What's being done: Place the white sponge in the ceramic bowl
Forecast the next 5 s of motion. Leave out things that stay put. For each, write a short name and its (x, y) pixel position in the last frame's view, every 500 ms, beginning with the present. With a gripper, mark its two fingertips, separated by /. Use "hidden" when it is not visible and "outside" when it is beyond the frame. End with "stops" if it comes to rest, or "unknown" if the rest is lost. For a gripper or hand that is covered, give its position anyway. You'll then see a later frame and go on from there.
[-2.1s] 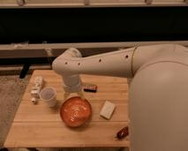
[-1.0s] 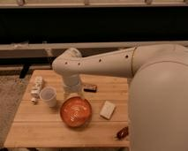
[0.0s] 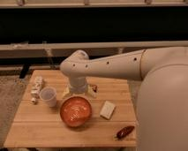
robot's right gripper: (66, 99)/(93, 97) (72, 101)/(99, 100) (81, 103)/(108, 104) (84, 106)/(111, 107) (83, 106)/(110, 107) (85, 107)/(111, 108) (87, 108)/(113, 109) (87, 108)/(113, 109) (88, 109)/(114, 110) (92, 109)/(118, 111) (94, 109)/(120, 112)

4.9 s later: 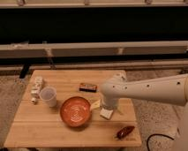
robot's right gripper: (93, 109)/(119, 112) (94, 109)/(119, 111) (94, 109)/(119, 111) (94, 108)/(119, 111) (94, 108)/(119, 111) (95, 108)/(119, 111) (96, 108)/(120, 111) (96, 108)/(120, 111) (96, 108)/(120, 111) (99, 109)/(117, 112) (105, 110)/(112, 111)

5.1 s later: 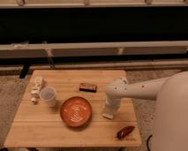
white sponge: (110, 111) (108, 108) (107, 104) (101, 102) (95, 101) (90, 103) (86, 104) (85, 105) (83, 105) (83, 106) (84, 108)
robot's right gripper: (106, 110)/(111, 111) (106, 107)/(110, 108) (105, 104)/(110, 105) (102, 102)/(107, 102) (94, 102)/(98, 101) (89, 103)/(93, 102) (86, 104)/(90, 103) (84, 105)/(89, 104) (83, 105)/(87, 104) (79, 108)/(90, 104) (73, 110)/(95, 103)

